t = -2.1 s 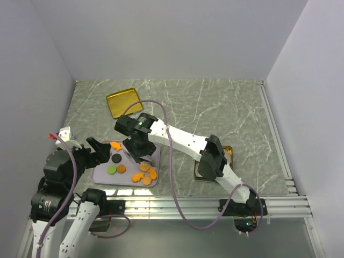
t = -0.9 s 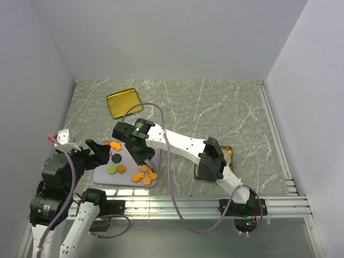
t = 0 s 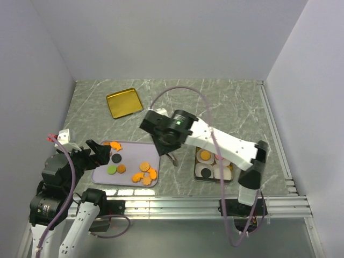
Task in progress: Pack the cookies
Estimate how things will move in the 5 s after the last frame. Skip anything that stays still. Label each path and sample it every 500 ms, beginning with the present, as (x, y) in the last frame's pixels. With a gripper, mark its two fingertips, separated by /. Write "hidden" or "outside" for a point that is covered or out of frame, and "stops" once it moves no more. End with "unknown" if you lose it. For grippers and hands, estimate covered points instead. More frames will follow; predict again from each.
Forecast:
metal tongs: (165, 147) (204, 157) (224, 169) (230, 177) (232, 178) (229, 174) (223, 172) (211, 169) (202, 164) (196, 159) (195, 159)
green round cookie: hidden hidden (216, 153) (219, 159) (214, 165) (210, 169) (210, 169) hidden hidden hidden (189, 165)
gold cookie tin with paper cups: (213, 163) (213, 163) (213, 163) (213, 163) (213, 163) (213, 163) (213, 163) (213, 163) (208, 162) (199, 160) (192, 159)
robot's left gripper: (90, 149)/(109, 145) (95, 149)/(113, 147) (97, 150)/(115, 149) (96, 150)/(115, 148) (97, 150)/(116, 148) (97, 150)/(116, 148) (97, 149)/(116, 148) (96, 150)/(115, 148) stops
robot's right gripper: (163, 152)/(171, 149) (201, 159)/(209, 158) (222, 173)/(229, 173) (228, 182)/(234, 183) (226, 183)/(236, 184) (225, 182)/(234, 183) (218, 176)/(222, 176) (207, 174)/(212, 174) (199, 171)/(203, 170) (183, 159)/(188, 158) (194, 162)/(202, 161)

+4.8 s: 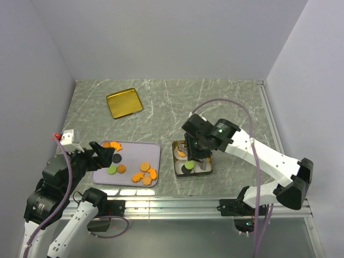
metal tongs: (193, 156) (199, 164) (198, 168) (197, 170) (197, 164) (206, 166) (208, 170) (210, 161) (238, 130) (244, 125) (241, 128)
green round cookie: (189, 165) (189, 165) (189, 165) hidden hidden (200, 160) (199, 165) stops
robot's right gripper: (189, 159)/(197, 158) (197, 169)/(207, 167) (195, 177)/(205, 174) (194, 178)/(203, 175) (195, 173)/(203, 170) (206, 170)/(213, 169) (207, 176)/(218, 174) (205, 164)/(217, 163) (229, 139)/(240, 143) (240, 135)/(249, 139) (233, 129)/(244, 135)

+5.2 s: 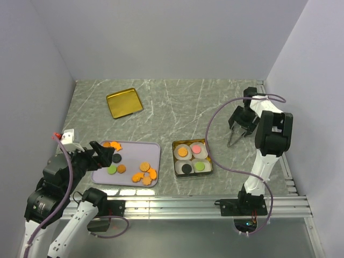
tin lid with festive top and gold inside: (125, 103) (125, 103) (125, 103) (125, 103) (125, 102) (126, 96) (133, 87) (164, 91) (174, 110) (169, 110) (168, 110)
robot's left gripper: (94, 150)/(113, 147) (99, 142)/(119, 138) (104, 121)/(120, 115) (106, 111)/(114, 108) (105, 108)/(111, 106) (110, 107)/(110, 107) (111, 83)/(111, 83) (143, 83)/(143, 83) (157, 102)/(157, 102) (153, 105)/(153, 105) (155, 107)/(155, 107)
robot's right gripper: (232, 129)/(244, 136) (226, 119)/(242, 126) (200, 126)/(217, 132) (194, 126)/(211, 129) (192, 128)/(209, 130) (195, 123)/(212, 125) (189, 103)/(205, 108) (177, 91)/(189, 101) (179, 88)/(187, 101) (178, 94)/(187, 108) (173, 98)/(183, 112)

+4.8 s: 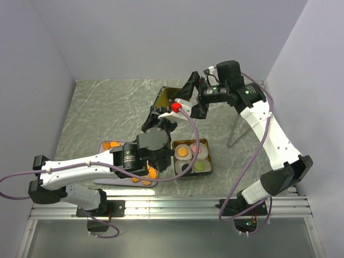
tin lid with festive top and gold inside: (167, 109) (169, 113) (171, 113) (170, 114) (163, 116) (163, 114) (175, 112) (189, 118) (196, 128) (194, 134) (192, 137)
robot's left gripper: (153, 106)/(153, 106) (155, 109)/(155, 109) (157, 107)/(157, 107) (163, 109)/(163, 109) (165, 111)/(165, 111) (169, 117)/(169, 117) (174, 114)/(184, 123) (178, 116)/(196, 131) (157, 124)/(173, 128) (158, 141)/(166, 136) (168, 145)/(173, 140)
robot's right gripper: (172, 100)/(182, 114) (188, 92)/(196, 107) (185, 86)/(193, 102) (176, 90)/(185, 107) (174, 100)/(178, 106) (174, 99)/(174, 99) (183, 100)/(183, 100) (204, 101)/(204, 101) (206, 119)/(206, 119) (206, 128)/(206, 128) (206, 132)/(206, 132)

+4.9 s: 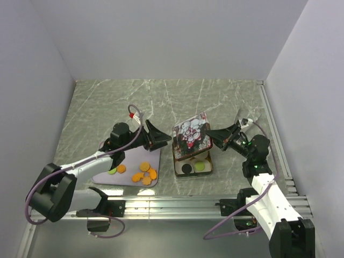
gold cookie tin with paper cups: (192, 159) (192, 159) (192, 159) (192, 159) (193, 159) (194, 159) (197, 160) (200, 161) stops
tin lid with festive top and gold inside: (192, 137) (191, 140) (191, 145) (193, 151) (193, 153) (194, 155) (197, 154) stops
robot's left gripper: (167, 144)/(171, 138) (176, 148)/(179, 143) (174, 150)/(177, 146) (174, 154)/(177, 151) (175, 155)/(179, 152) (171, 154)/(177, 151) (169, 155)/(175, 152) (168, 156)/(174, 153) (163, 143)/(170, 141) (169, 123)/(175, 122) (169, 124)/(175, 123)
robot's right gripper: (206, 132)/(206, 132) (205, 136)/(205, 136) (205, 142)/(205, 144) (205, 150)/(206, 153) (205, 151)/(207, 154) (205, 154)/(210, 160) (209, 155)/(216, 162) (213, 156)/(224, 165) (218, 158)/(226, 164) (217, 174)/(217, 174) (214, 181)/(214, 181)

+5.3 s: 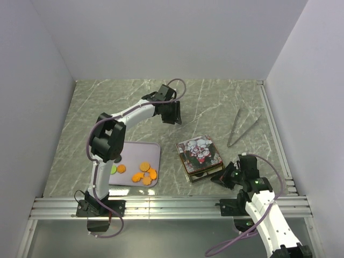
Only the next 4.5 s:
gold cookie tin with paper cups: (201, 162) (200, 160) (199, 159) (199, 158) stops
robot's left gripper: (174, 124)/(181, 123) (176, 135)/(182, 135) (177, 140)/(182, 141) (177, 140)/(182, 142) (175, 141)/(181, 143) (175, 142)/(183, 145) (177, 146)/(185, 149) stops
robot's right gripper: (211, 179)/(211, 179) (209, 176)/(209, 176) (204, 177)/(204, 177) (204, 176)/(204, 176) (204, 176)/(204, 176) (206, 174)/(206, 174) (207, 171)/(207, 171) (210, 171)/(210, 171) (215, 159)/(215, 159) (204, 161)/(204, 161)

